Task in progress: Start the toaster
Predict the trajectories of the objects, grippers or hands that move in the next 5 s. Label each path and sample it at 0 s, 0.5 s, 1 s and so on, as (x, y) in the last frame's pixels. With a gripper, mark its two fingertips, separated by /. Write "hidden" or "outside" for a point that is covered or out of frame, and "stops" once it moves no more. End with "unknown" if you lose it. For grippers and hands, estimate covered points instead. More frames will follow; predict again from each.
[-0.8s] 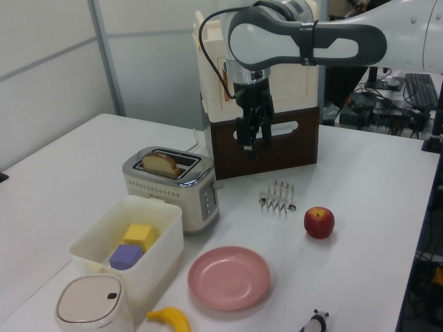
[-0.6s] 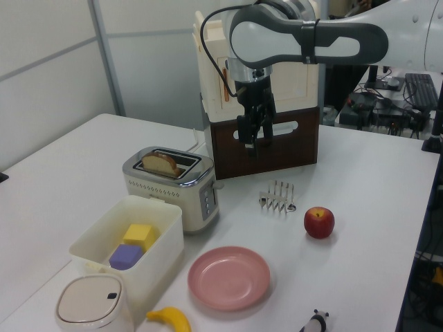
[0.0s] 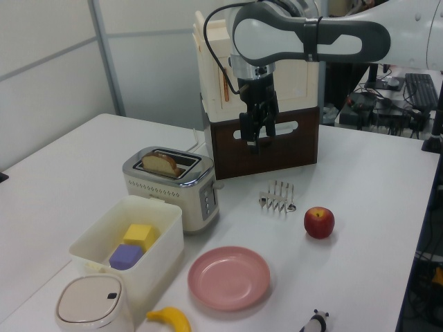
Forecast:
slice of bread: (161, 172) (161, 172) (161, 172) (161, 172) (161, 172) (161, 172) (161, 172) (161, 172) (161, 172) (163, 182) (165, 185)
toaster lever: (218, 185) (218, 185) (218, 185) (218, 185) (218, 185) (218, 185) (218, 185) (218, 185) (218, 185) (219, 196) (219, 200)
gripper: (271, 136)/(255, 153) (270, 136)/(255, 153) (270, 137)/(255, 153) (246, 134)/(230, 150) (208, 130)/(189, 144) (195, 148)/(180, 159) (215, 176)/(215, 177) (222, 180)/(222, 180) (224, 183)/(224, 183) (224, 192)/(224, 193) (224, 198)/(224, 198)

